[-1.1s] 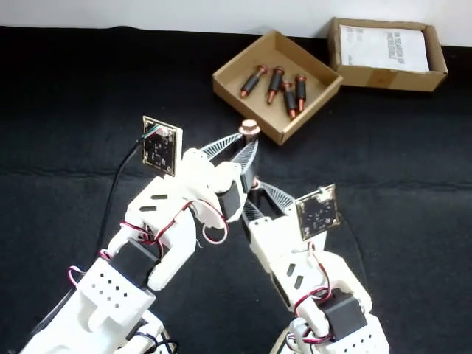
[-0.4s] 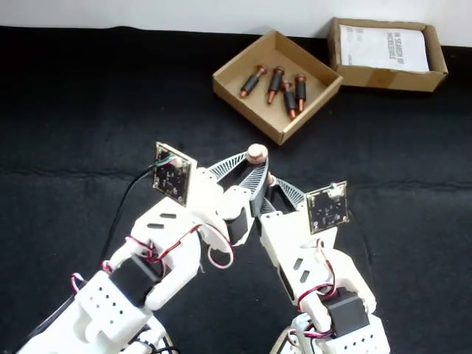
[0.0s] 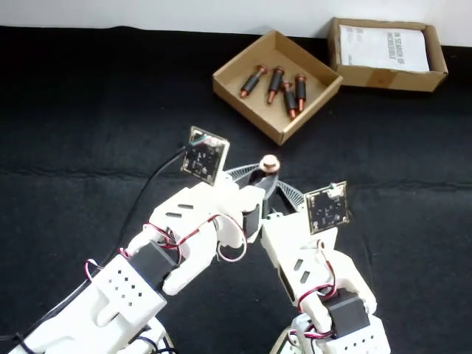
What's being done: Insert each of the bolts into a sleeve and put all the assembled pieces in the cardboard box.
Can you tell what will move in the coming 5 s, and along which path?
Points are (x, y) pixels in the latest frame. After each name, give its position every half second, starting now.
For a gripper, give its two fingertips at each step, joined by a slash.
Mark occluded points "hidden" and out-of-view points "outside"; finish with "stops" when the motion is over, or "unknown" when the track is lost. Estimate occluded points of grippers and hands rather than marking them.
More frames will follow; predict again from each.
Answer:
copper bolt: (269, 176) (270, 187) (270, 192) (280, 174) (297, 144) (296, 109) (301, 83) hidden hidden (275, 106) (274, 107)
black sleeve: (270, 191) (270, 192) (270, 193) (280, 175) (297, 145) (296, 111) hidden hidden hidden (275, 104) (274, 105)
left gripper: (261, 164)/(278, 173) (258, 178)/(294, 195) (246, 178)/(296, 199) (178, 185)/(212, 196) (109, 202)/(115, 201) (103, 199)/(109, 199) (112, 195)/(119, 196) (113, 201)/(120, 202) stops
right gripper: (260, 193)/(277, 180) (258, 191)/(277, 181) (257, 187)/(278, 182) (267, 169)/(289, 165) (283, 137)/(307, 136) (284, 109)/(307, 107) (292, 86)/(310, 83) (282, 95)/(300, 93) (274, 102)/(293, 100) (279, 95)/(301, 94) (303, 71)/(329, 71)

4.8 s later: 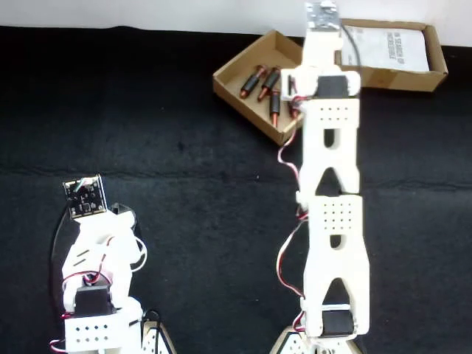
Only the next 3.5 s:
left gripper: (114, 204)/(120, 205) (114, 204)/(120, 205) (114, 204)/(120, 205) (122, 218)/(128, 218) (131, 231)/(136, 232) (131, 240)/(137, 241) (131, 245)/(137, 246) (132, 251)/(138, 251)
right gripper: (289, 84)/(313, 83) (323, 52)/(353, 52) (361, 19)/(423, 27) (341, 113)/(376, 117) (321, 206)/(330, 206) (299, 236)/(307, 235) (300, 245)/(307, 245) (302, 257)/(309, 256)

